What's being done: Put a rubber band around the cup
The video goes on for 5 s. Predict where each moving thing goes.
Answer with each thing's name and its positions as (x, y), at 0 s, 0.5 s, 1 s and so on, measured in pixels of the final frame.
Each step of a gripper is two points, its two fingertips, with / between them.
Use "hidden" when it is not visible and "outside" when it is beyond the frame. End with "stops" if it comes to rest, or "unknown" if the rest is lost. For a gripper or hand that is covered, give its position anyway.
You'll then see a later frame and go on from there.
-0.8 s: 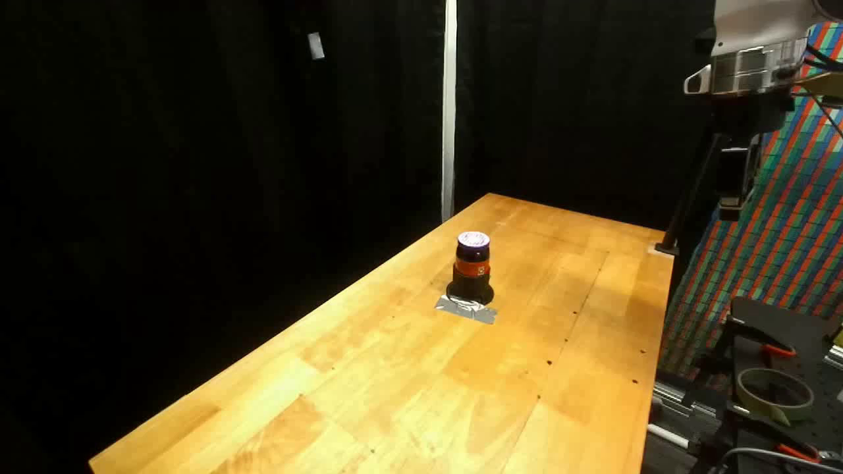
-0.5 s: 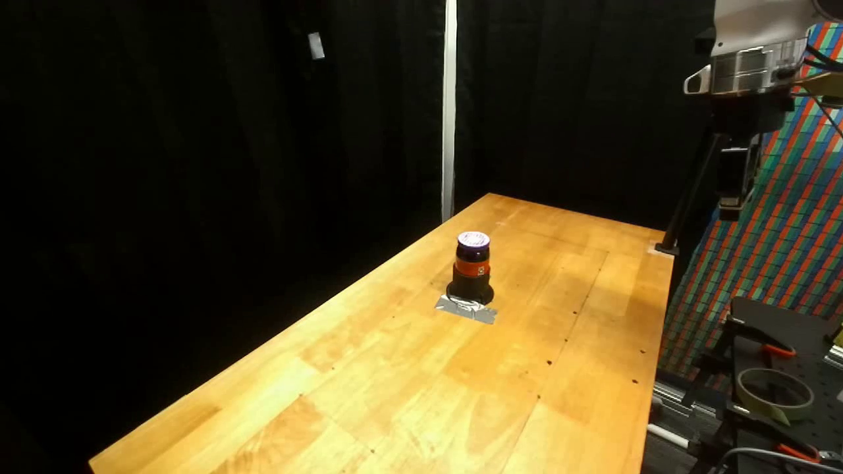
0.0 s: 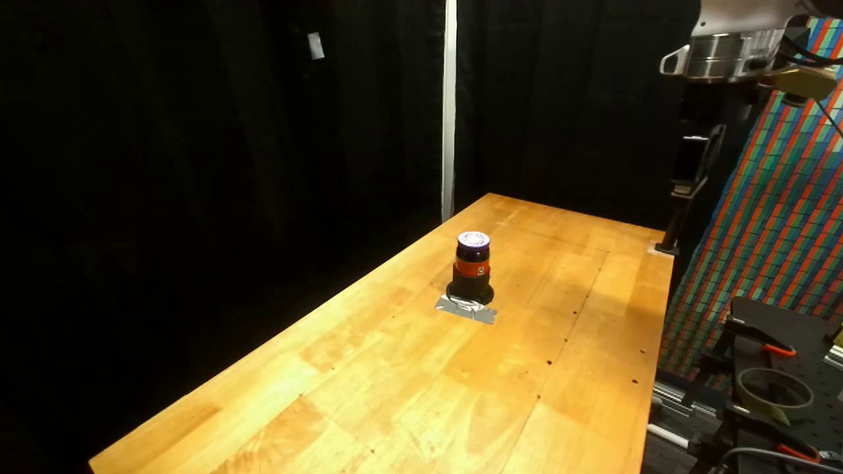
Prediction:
thin rubber band: (684, 199) (570, 195) (509, 207) (475, 228) (462, 242) (466, 250) (472, 249) (474, 252) (477, 255) stops
gripper: (695, 189)/(681, 207) (574, 173)/(554, 191) (512, 196)/(489, 211) (487, 215)/(462, 229) (476, 230)/(450, 244) (479, 244)/(453, 259) (492, 246)/(467, 260) (504, 254)/(480, 268) (506, 264)/(489, 275) (502, 268)/(499, 270) (503, 258)/(501, 259)

